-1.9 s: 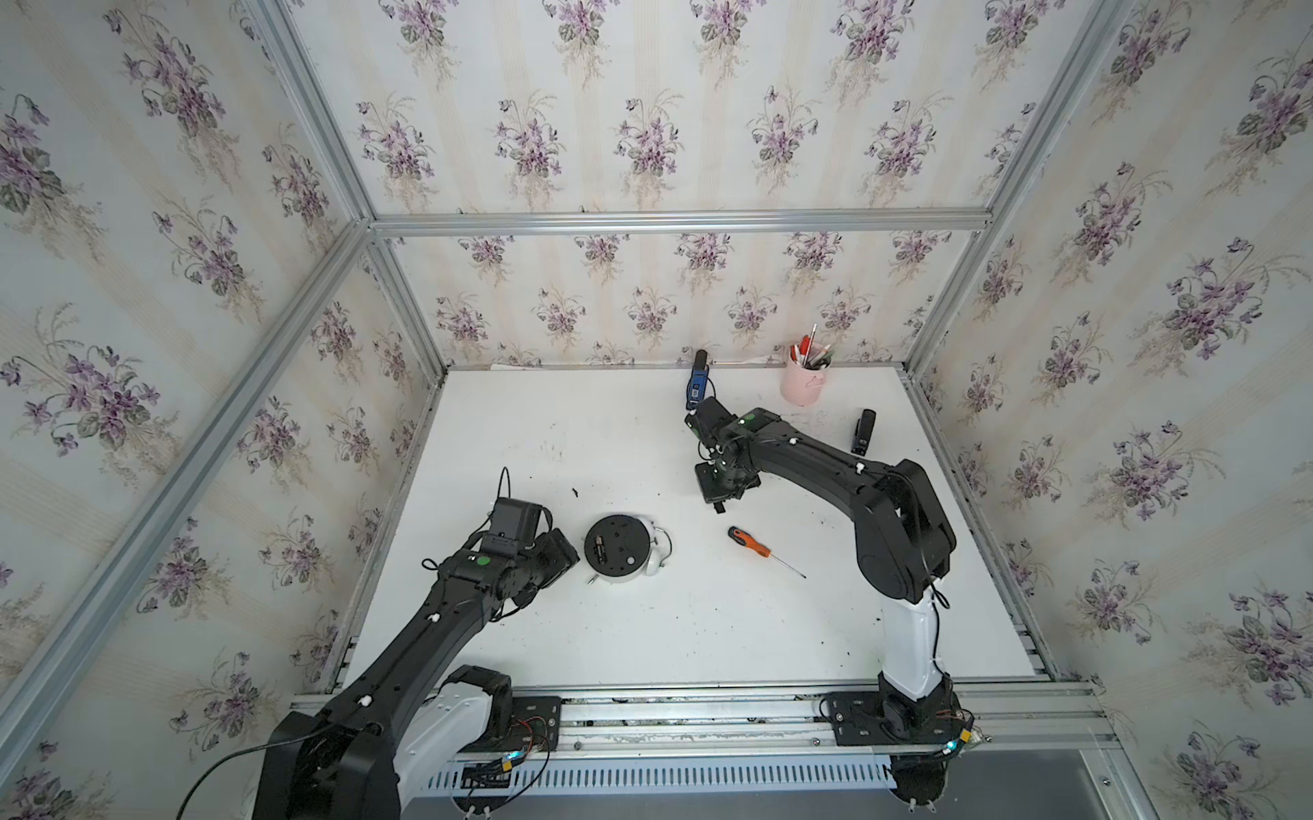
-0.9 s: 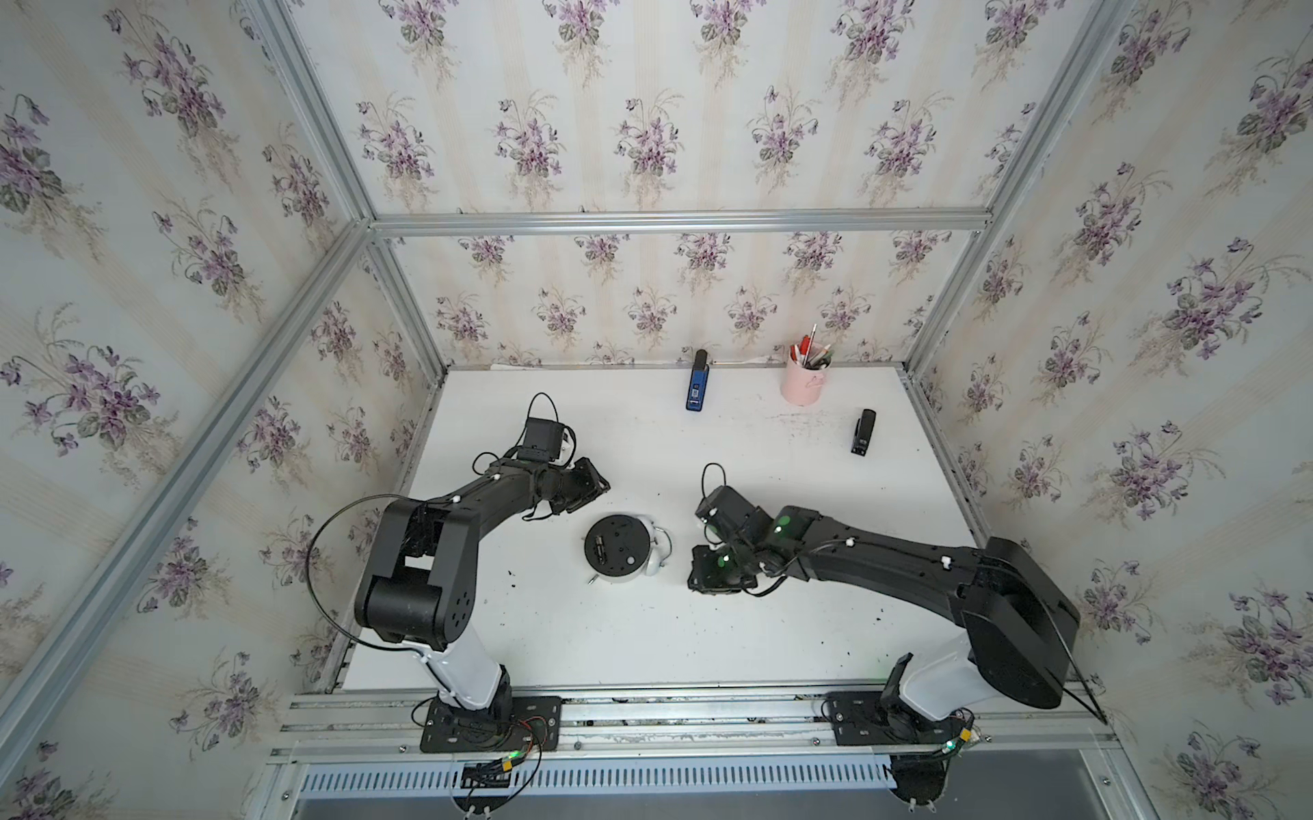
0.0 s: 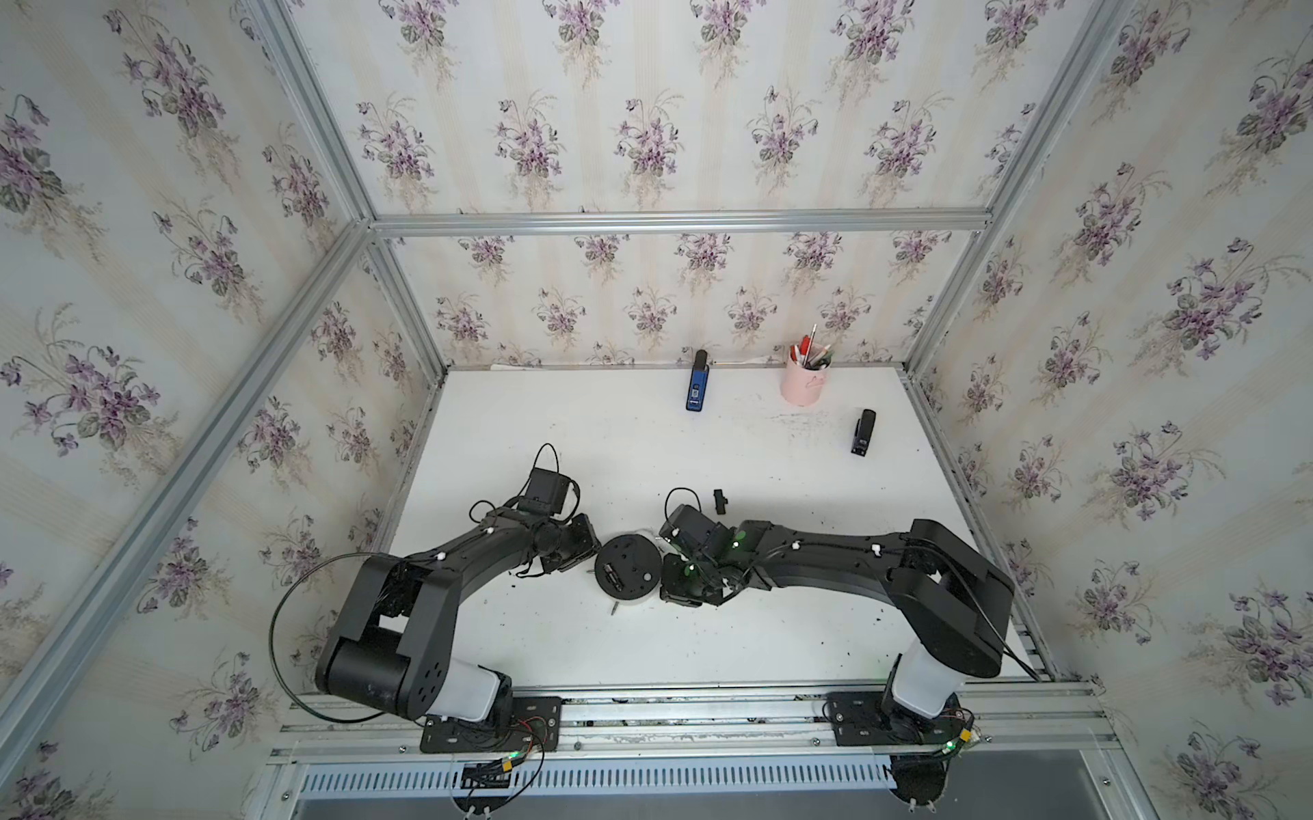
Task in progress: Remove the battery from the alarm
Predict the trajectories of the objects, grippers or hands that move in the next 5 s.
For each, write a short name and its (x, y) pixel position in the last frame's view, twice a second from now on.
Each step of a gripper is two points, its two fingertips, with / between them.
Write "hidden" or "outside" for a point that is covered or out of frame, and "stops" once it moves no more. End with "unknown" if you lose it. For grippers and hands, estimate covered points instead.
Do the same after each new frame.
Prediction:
orange-handled screwdriver: hidden (759, 547) (759, 547) (759, 547) (759, 547) (751, 521) (726, 529) hidden hidden hidden hidden
small cylindrical battery: (613, 576) (632, 573) stops
robot's left gripper: (588, 555)/(601, 548) (596, 577)/(610, 569) (576, 547)/(614, 530) (607, 507)/(648, 498) (605, 513)/(646, 504) (603, 508)/(646, 501) (653, 523)/(680, 493) (684, 531)/(702, 489) (690, 551)/(706, 520) (707, 551)/(712, 543) (703, 553)/(708, 547)
robot's right gripper: (666, 595)/(667, 595) (675, 558)/(681, 559) (696, 518)/(733, 522) (746, 550)/(782, 535) (753, 557)/(771, 547) (758, 544)/(763, 541) (736, 537)/(743, 530) (717, 551)/(723, 543) (713, 553)/(718, 544) stops

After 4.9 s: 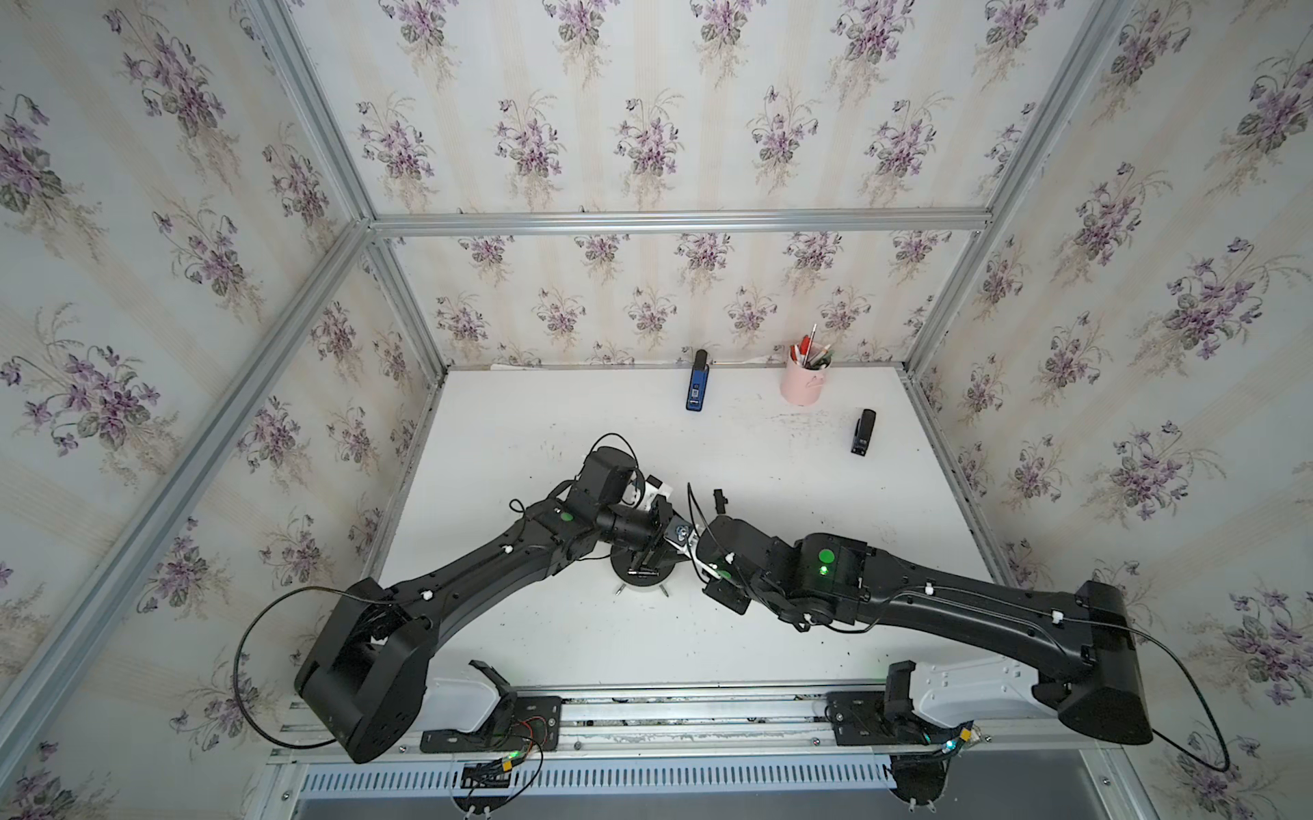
orange-handled screwdriver: hidden hidden (583, 547) (584, 550) (587, 555) (593, 557) (602, 558) (606, 559) stops
robot's left gripper: (703, 554)/(708, 547) (681, 546)/(687, 541) (602, 534)/(610, 531) (571, 554)/(580, 551) (580, 553)/(588, 550) (587, 551)/(596, 548) (594, 553)/(603, 550) stops
robot's right gripper: (707, 558)/(712, 549) (696, 556)/(719, 524) (705, 531)/(744, 510) (664, 566)/(703, 560) stops

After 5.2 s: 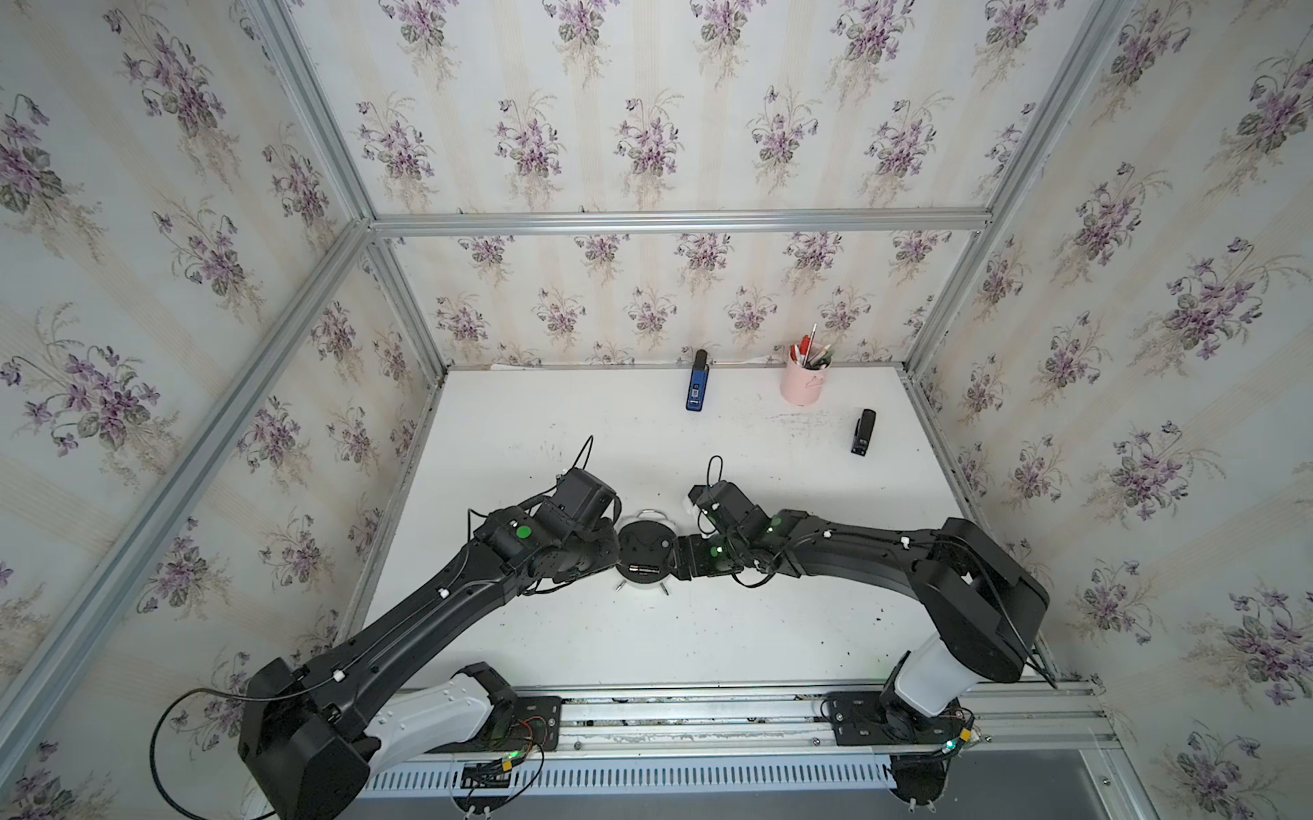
round alarm clock with black back: (648, 549) (656, 544) (664, 540) (663, 536) (664, 528) (664, 521) (663, 518) (659, 517) (653, 518) (638, 533) (636, 539)
orange-handled screwdriver: (616, 564) (620, 562) (622, 561) (623, 560) (625, 556) (625, 553) (624, 554) (626, 557) (628, 561) (656, 518) (638, 513)
small cylindrical battery: (644, 568) (650, 565) (654, 561) (654, 557) (657, 547) (658, 540) (656, 537) (654, 536) (652, 537) hidden (638, 562)
robot's left gripper: (603, 555)/(612, 552) (610, 554)/(618, 551) (614, 555)/(623, 551) (615, 555)/(624, 552) (618, 552)/(626, 549) (622, 553)/(629, 550) (626, 565)/(631, 561) (631, 572)/(636, 568) (636, 577)/(640, 573) (669, 524)/(669, 524) (645, 527)/(647, 526)
robot's right gripper: (664, 565)/(698, 562) (665, 567)/(698, 565) (673, 555)/(702, 559) (677, 545)/(693, 549) (680, 536)/(692, 539) (680, 530)/(692, 533) (678, 529)/(690, 532) (676, 527)/(687, 530) (672, 525)/(683, 528) (659, 540)/(667, 541) (659, 542)/(678, 545)

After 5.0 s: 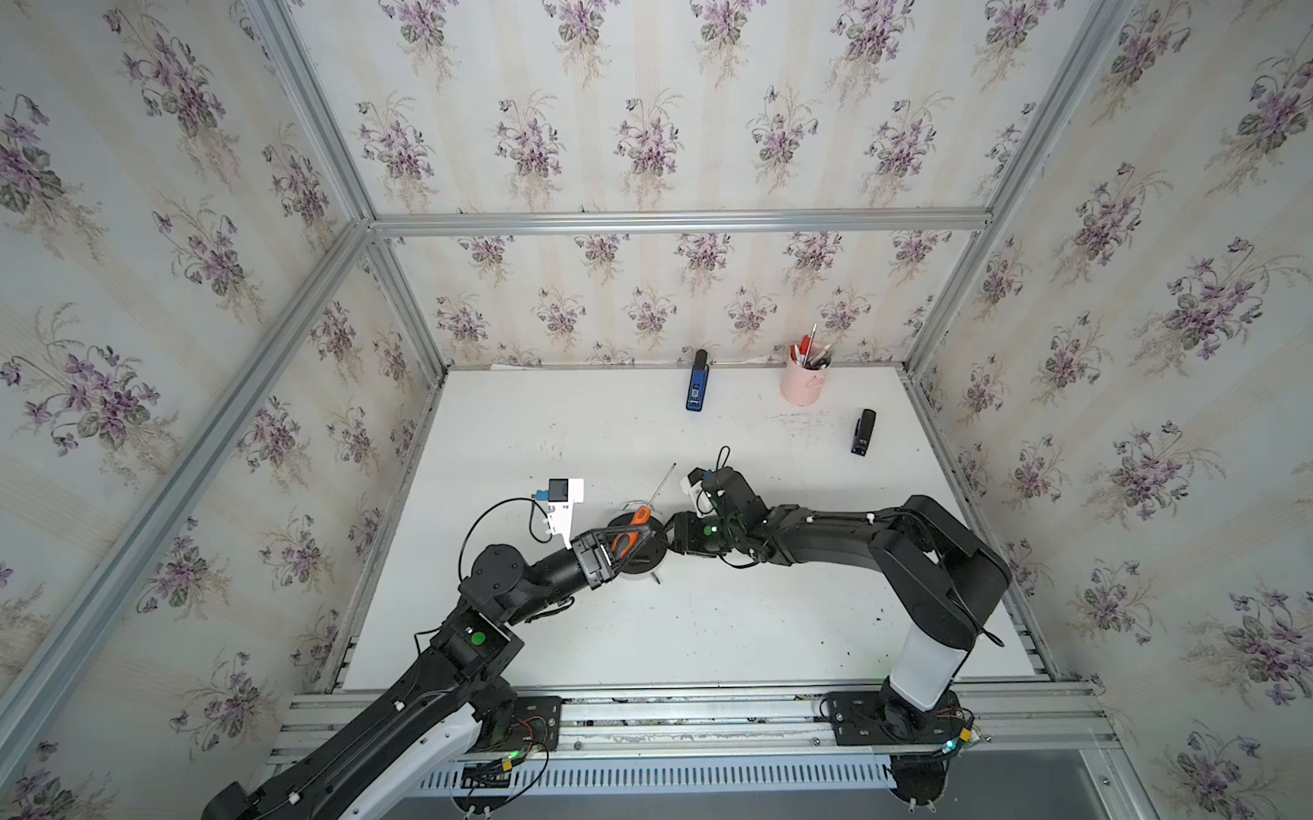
round alarm clock with black back: (636, 539) (638, 541) (638, 541) (638, 541) (638, 541) (638, 541) (639, 547) (642, 563) (644, 572) stops
orange-handled screwdriver: (642, 515) (630, 500) (652, 493) (673, 486) (683, 497) stops
small cylindrical battery: (638, 562) (653, 555) (678, 544) (704, 533) (704, 533) (704, 533) hidden hidden (704, 533) (704, 533) hidden
robot's left gripper: (648, 528)/(649, 528) (601, 508)/(604, 505) (643, 483)/(649, 481) (671, 498)/(676, 498) (657, 492)/(683, 497) (613, 486)/(643, 485) (624, 499)/(633, 498) (608, 535)/(615, 534) (590, 553)/(599, 551) (592, 509)/(602, 506) (576, 499)/(586, 496)
robot's right gripper: (658, 542)/(676, 545) (673, 520)/(706, 524) (717, 520)/(749, 530) (719, 528)/(751, 537) (718, 524)/(751, 534) (700, 538)/(724, 544) (662, 604)/(663, 604) (678, 576)/(679, 577) (681, 532)/(684, 533) (696, 638)/(697, 638) (673, 625)/(674, 626)

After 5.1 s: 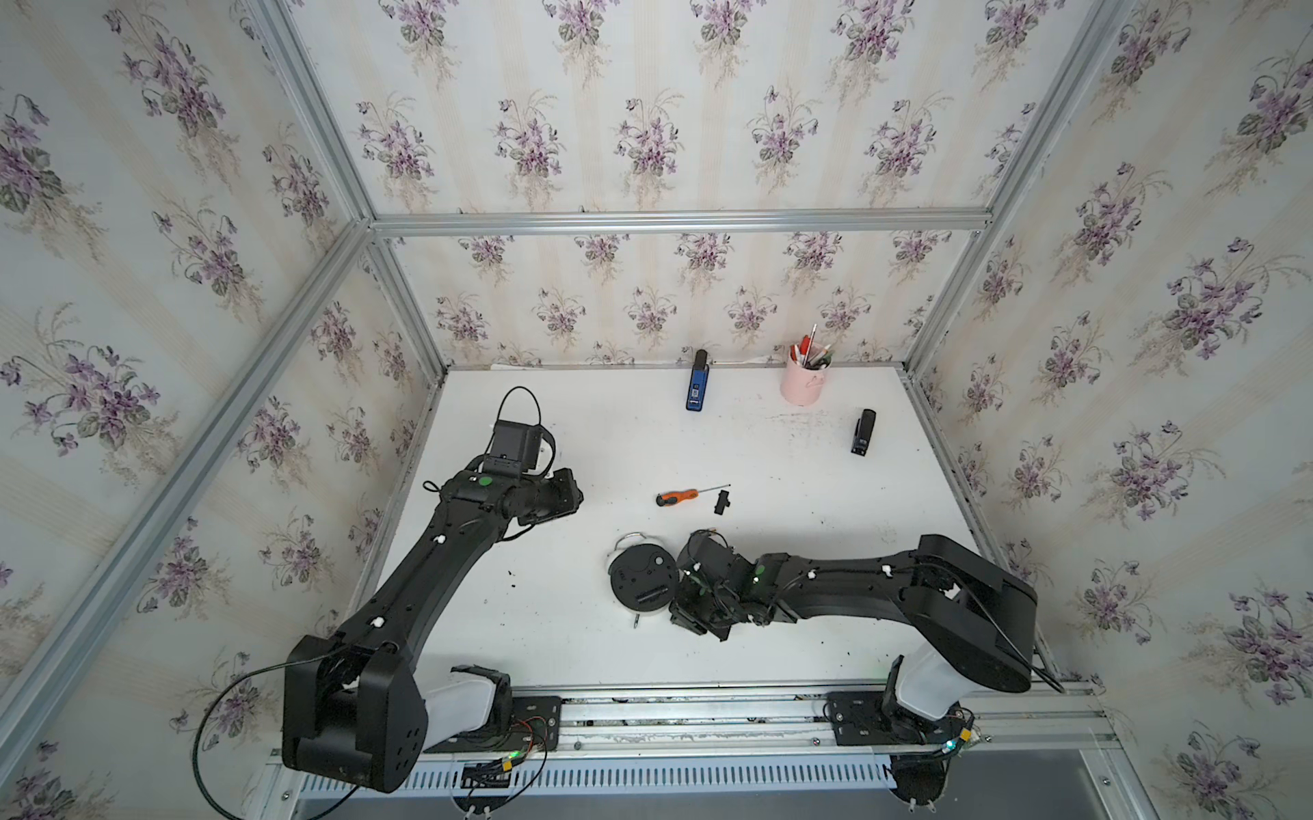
round alarm clock with black back: (642, 574) (632, 547) stops
robot's left gripper: (572, 500)/(582, 497) (570, 507)/(580, 504) (566, 521)/(581, 516) (565, 528)/(586, 521) (566, 533)/(586, 525) (564, 534)/(582, 527) (562, 533)/(580, 526) (568, 515)/(585, 510) (671, 477)/(687, 488) (675, 481)/(694, 502) (675, 510)/(682, 555)
robot's right gripper: (673, 618)/(674, 619) (670, 553)/(671, 554) (681, 519)/(697, 525) (730, 492)/(745, 499) (723, 497)/(735, 501) (721, 501)/(731, 504) (725, 499)/(727, 500) (732, 488)/(734, 488) (700, 483)/(701, 484) (709, 508)/(710, 509) (707, 511)/(708, 512)

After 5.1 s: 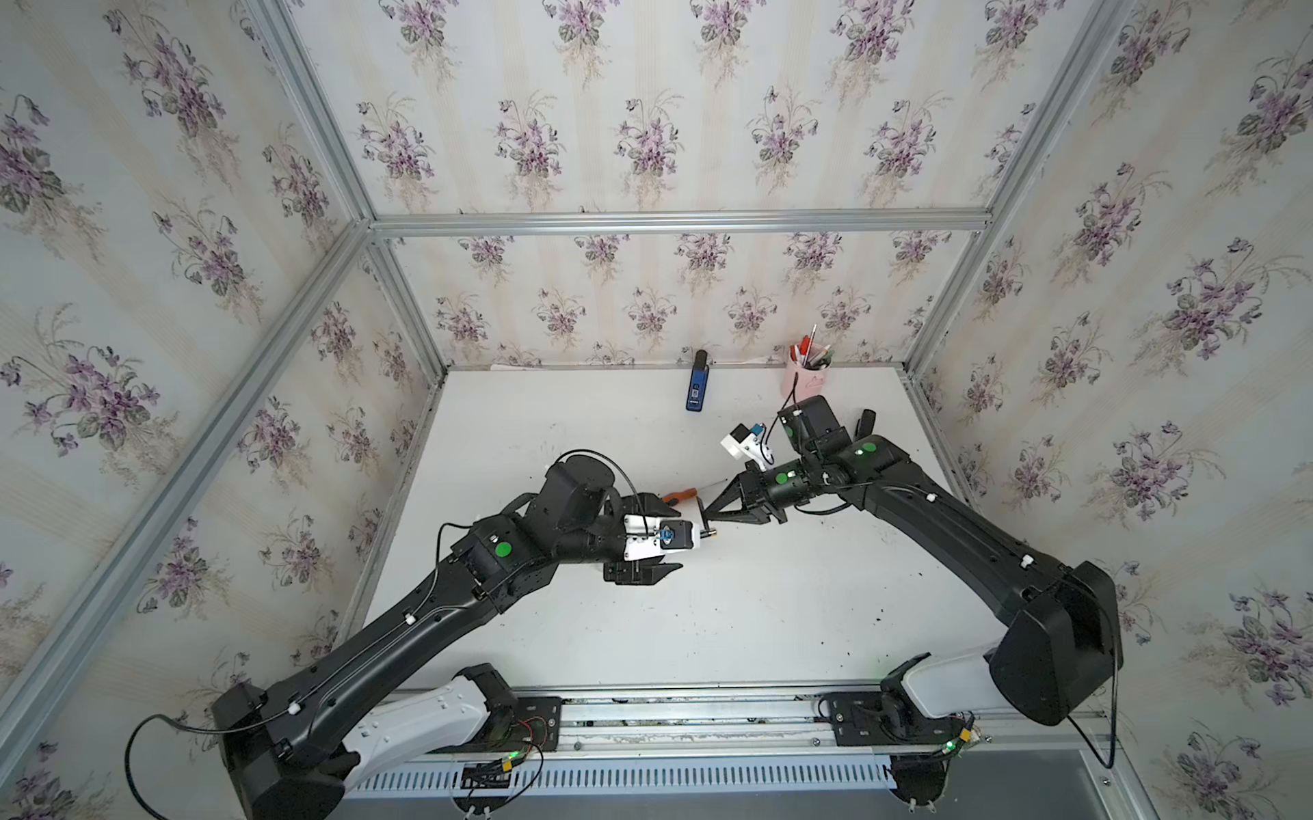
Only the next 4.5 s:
small black battery cover: (702, 515) (702, 521) (704, 521) (704, 523) (698, 517) hidden (693, 459) (692, 461) (690, 466) (688, 471)
robot's left gripper: (678, 515)/(680, 561) (705, 522)/(694, 551) (717, 521)/(708, 539) (710, 527)/(709, 529) (708, 528)/(708, 529) (705, 491)/(705, 492) (694, 443)/(694, 443) (693, 452)/(693, 452) (690, 462)/(691, 462) (689, 466)/(690, 465)
robot's right gripper: (707, 514)/(708, 514) (707, 520)/(708, 521) (707, 521)/(708, 522) (710, 525)/(711, 526) (707, 522)/(716, 528) (739, 453)/(755, 469) (758, 441)/(776, 450) (716, 467)/(733, 470) (700, 460)/(712, 462) (691, 467)/(696, 468)

